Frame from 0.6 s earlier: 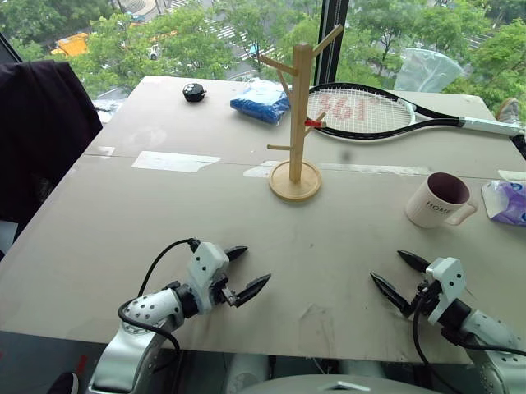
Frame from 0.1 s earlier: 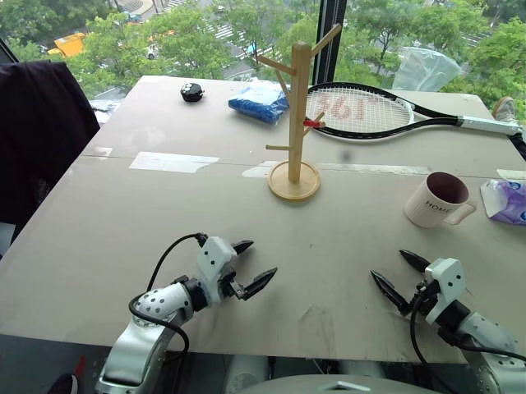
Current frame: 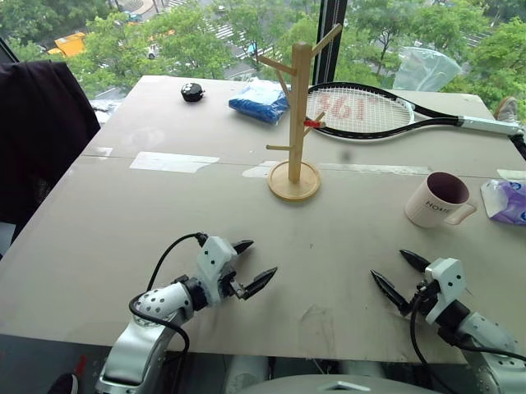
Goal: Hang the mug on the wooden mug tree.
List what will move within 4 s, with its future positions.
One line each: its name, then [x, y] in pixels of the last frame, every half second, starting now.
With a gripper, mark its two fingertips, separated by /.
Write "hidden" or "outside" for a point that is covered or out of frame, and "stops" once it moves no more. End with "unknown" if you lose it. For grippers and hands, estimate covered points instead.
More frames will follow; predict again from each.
pale pink HOME mug: [439, 199] [439, 199] [439, 199] [413, 190] [380, 178] [348, 166] [314, 149] [301, 149] [305, 153]
left gripper: [254, 240]/[278, 267] [276, 221]/[299, 252] [298, 201]/[320, 237] [291, 196]/[315, 231] [280, 188]/[308, 219] [270, 180]/[301, 209] [267, 175]/[299, 204] [265, 176]/[298, 204] [259, 195]/[290, 218]
right gripper: [371, 270]/[399, 250] [410, 242]/[445, 233] [450, 214]/[490, 216] [423, 192]/[451, 190] [392, 165]/[406, 161] [360, 141]/[363, 134] [326, 126]/[329, 119] [319, 130]/[329, 111] [345, 164]/[362, 140]

